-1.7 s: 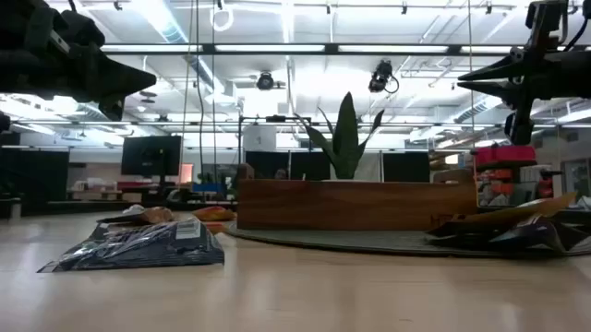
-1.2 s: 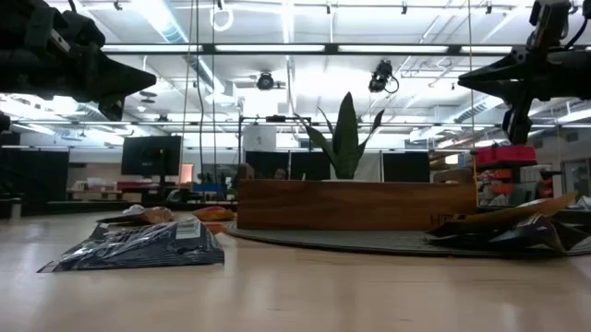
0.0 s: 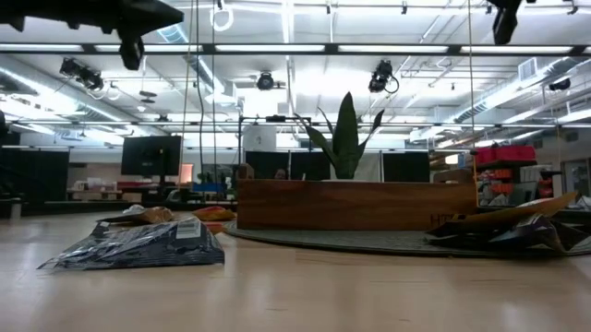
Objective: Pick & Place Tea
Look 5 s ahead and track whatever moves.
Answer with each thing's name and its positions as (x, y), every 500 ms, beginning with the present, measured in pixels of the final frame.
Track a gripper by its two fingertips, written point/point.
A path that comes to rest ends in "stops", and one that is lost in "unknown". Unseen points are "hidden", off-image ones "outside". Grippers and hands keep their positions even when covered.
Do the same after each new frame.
dark green tea packet: (140, 211) (140, 211) (140, 211) (141, 210) (147, 206) (177, 168) (226, 98) (251, 87) (257, 77) stops
robot's left gripper: (188, 21)/(188, 20) (171, 116)/(182, 100) (127, 184)/(150, 179) (129, 215)/(147, 216) (139, 219)/(144, 219) (163, 184)/(164, 184) (233, 99)/(234, 98) (256, 89)/(257, 88) (256, 84)/(257, 83) (257, 83)/(258, 81) (259, 79)/(260, 78)
robot's right gripper: outside (427, 11)/(427, 25) (414, 34)/(416, 52) (412, 40)/(413, 58) (412, 42)/(414, 59) (410, 37)/(412, 55) (371, 39)/(375, 56) (315, 40)/(328, 65) (275, 48)/(292, 70) (258, 53)/(276, 73) (262, 61)/(272, 73)

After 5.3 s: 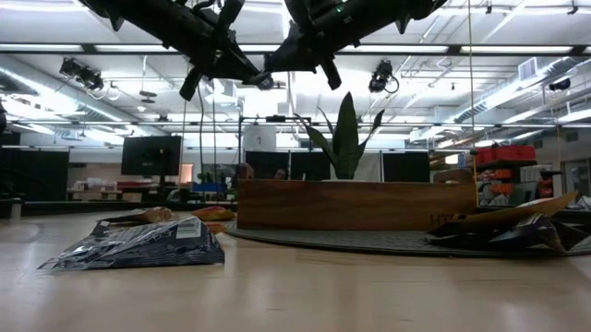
dark green tea packet: (260, 76) (263, 70) (338, 39) (351, 74) (348, 127) (346, 170) (345, 173) (344, 177) stops
light brown tea packet: (138, 219) (138, 219) (138, 219) (138, 219) (138, 219) (138, 219) (138, 219) (138, 219) (138, 219) (149, 219) (160, 218)
robot's left gripper: (259, 78)/(260, 77) (257, 78)/(263, 69) (242, 61)/(250, 48) (239, 67)/(247, 54) (235, 74)/(244, 62) (235, 74)/(244, 62) (235, 77)/(243, 65) (203, 107)/(208, 93) (163, 166)/(152, 161) (153, 220)/(136, 219) (158, 227)/(155, 227)
robot's right gripper: (264, 66)/(265, 67) (271, 55)/(271, 55) (349, 26)/(349, 26) (369, 66)/(369, 66) (351, 134)/(351, 134) (349, 163)/(348, 164) (361, 154)/(353, 167) (339, 64)/(338, 83) (309, 33)/(312, 51) (292, 29)/(296, 53) (289, 25)/(293, 49)

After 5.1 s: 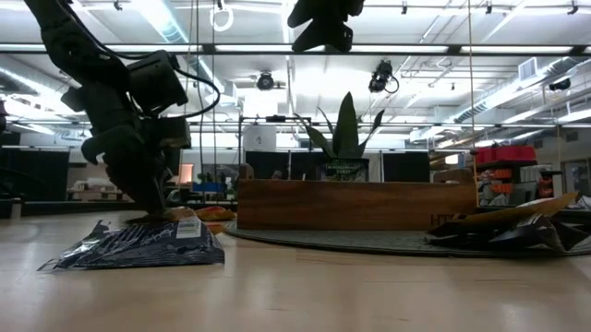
light brown tea packet: (162, 218) (153, 218) (153, 218) (173, 179) (193, 140) (213, 101) (235, 55) (250, 43) (253, 42) (272, 43) (302, 46)
robot's left gripper: (155, 227)/(155, 227) (169, 188)/(169, 188) (180, 181)/(167, 176) (189, 213)/(167, 213) (183, 221)/(182, 220) (223, 103)/(224, 102) (244, 48)/(245, 47) (253, 45)/(254, 44) (257, 37)/(259, 36) (252, 34)/(257, 32) (245, 21)/(248, 13)
robot's right gripper: (288, 26)/(293, 50) (289, 26)/(293, 49) (288, 27)/(293, 50) (284, 23)/(289, 47) (283, 22)/(288, 46) (269, 23)/(283, 47) (244, 24)/(260, 48) (244, 23)/(259, 47) (251, 37)/(257, 48) (266, 47)/(266, 48) (314, 51)/(314, 51)

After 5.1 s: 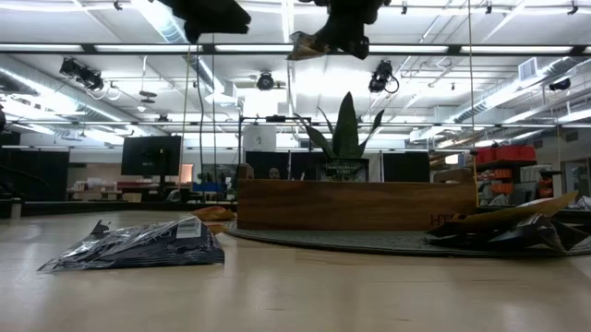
light brown tea packet: (307, 46) (304, 47) (303, 45) (303, 46) (292, 19) hidden hidden hidden hidden hidden (300, 20)
robot's left gripper: (249, 30)/(250, 21) (300, 31)/(301, 8) (297, 50)/(298, 33) (296, 42)/(296, 41) (284, 25)/(284, 24) outside outside outside outside outside (300, 30)/(304, 2)
robot's right gripper: (317, 50)/(317, 50) (308, 47)/(308, 47) (318, 48)/(318, 48) (315, 44)/(315, 46) outside/(340, 18) outside outside outside outside (303, 13)/(303, 13) (299, 18)/(299, 18)

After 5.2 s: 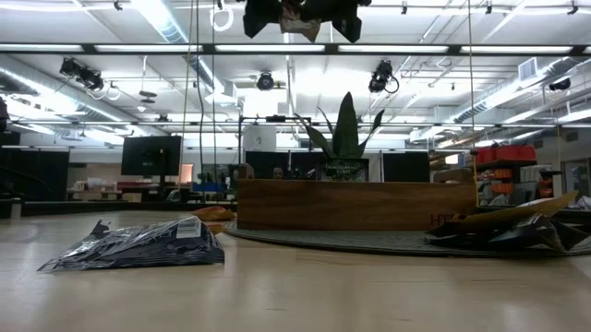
light brown tea packet: (300, 20) (301, 22) (296, 32) (303, 69) (297, 116) (289, 147) (280, 165) (279, 175) stops
robot's left gripper: (301, 23)/(303, 2) (301, 14)/(301, 14) (294, 20)/(294, 20) (301, 71)/(301, 71) (283, 119)/(283, 119) (287, 145)/(287, 145) (279, 158)/(279, 157) (278, 158)/(281, 154) (279, 129)/(284, 122) (232, 165)/(238, 162) (217, 199)/(216, 198)
robot's right gripper: (302, 21)/(302, 21) (303, 21)/(303, 21) outside/(350, 22) (374, 21)/(380, 42) (358, 32)/(364, 54) (356, 29)/(362, 51) (356, 29)/(362, 52) (356, 29)/(362, 51) (356, 29)/(362, 51) (356, 29)/(362, 51) (353, 24)/(358, 46)

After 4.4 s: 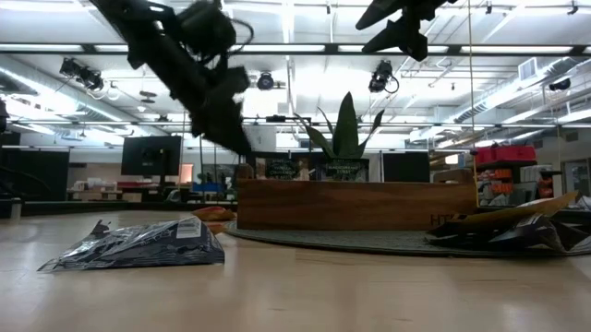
orange tea packet: (213, 214) (213, 214) (215, 214) (217, 213) (232, 175) (266, 88) (281, 66) (280, 74) (280, 75) (280, 76) (294, 72)
robot's left gripper: (245, 157)/(251, 153) (220, 193)/(218, 192) (212, 218)/(208, 218) (208, 229)/(206, 230) (220, 188)/(220, 188) (272, 73)/(272, 73) (276, 71)/(276, 71) (277, 75)/(277, 75) (278, 71)/(278, 71) (278, 71)/(278, 71) (273, 64)/(272, 67)
robot's right gripper: (356, 29)/(362, 51) (354, 26)/(359, 48) (352, 21)/(357, 44) (352, 21)/(357, 44) (352, 21)/(357, 44) (326, 11)/(333, 37) (310, 15)/(317, 42) (283, 33)/(292, 57) (281, 55)/(291, 76) (285, 66)/(285, 67) (292, 62)/(292, 62)

